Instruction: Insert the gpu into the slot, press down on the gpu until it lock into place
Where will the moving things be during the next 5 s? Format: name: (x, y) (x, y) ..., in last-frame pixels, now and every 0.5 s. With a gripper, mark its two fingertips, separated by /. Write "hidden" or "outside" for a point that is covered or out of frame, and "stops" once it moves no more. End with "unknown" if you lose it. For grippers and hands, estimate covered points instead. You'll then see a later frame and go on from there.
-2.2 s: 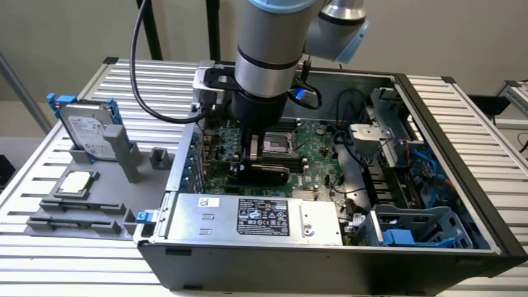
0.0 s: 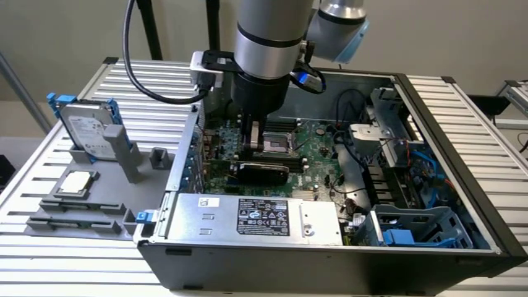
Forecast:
gripper: (246, 151)/(246, 151) (246, 151)/(246, 151) (245, 152)/(245, 152) (241, 153)/(241, 153) (236, 153)/(236, 153) (229, 152)/(229, 153) (220, 151)/(220, 151) (212, 149)/(212, 150) stops

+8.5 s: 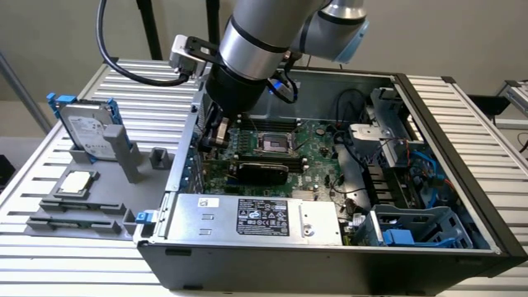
gripper: (204, 148)/(204, 148) (205, 148)/(205, 148) (206, 148)/(206, 148) (209, 147)/(209, 147) (213, 148)/(213, 148) (222, 150)/(222, 150) (226, 152)/(226, 152) (230, 154)/(230, 155) (234, 157)/(234, 157) (236, 157)/(236, 157) (239, 159)/(239, 160)

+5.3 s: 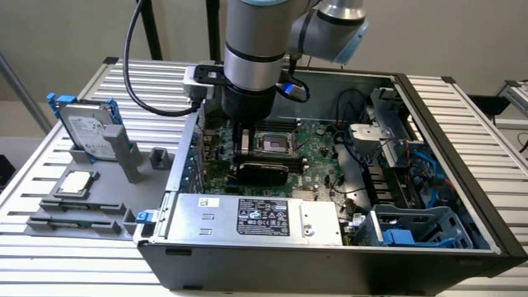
gripper: (239, 158)/(239, 158) (239, 152)/(239, 152) (235, 149)/(235, 149) (228, 148)/(228, 149) (221, 148)/(221, 148) (216, 147)/(216, 148) (212, 147)/(212, 148) (210, 148)/(210, 148) stops

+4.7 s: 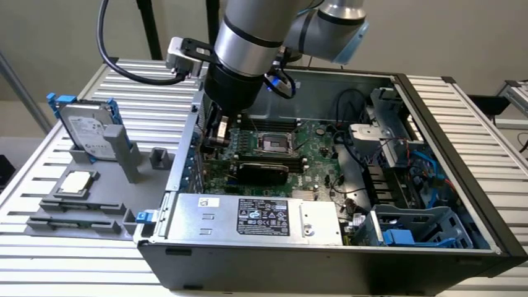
gripper: (207, 148)/(207, 149) (206, 148)/(206, 149) (206, 148)/(206, 148) (205, 148)/(205, 148) (204, 147)/(204, 148) (204, 148)/(204, 148) (205, 148)/(205, 149) (206, 147)/(206, 147) (214, 148)/(214, 149) (224, 150)/(224, 150) (235, 151)/(235, 151)

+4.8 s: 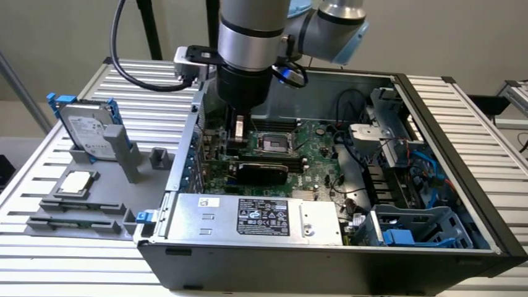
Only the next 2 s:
gripper: (231, 151)/(231, 151) (239, 151)/(239, 152) (245, 150)/(245, 150) (250, 148)/(250, 148) (250, 148)/(250, 148)

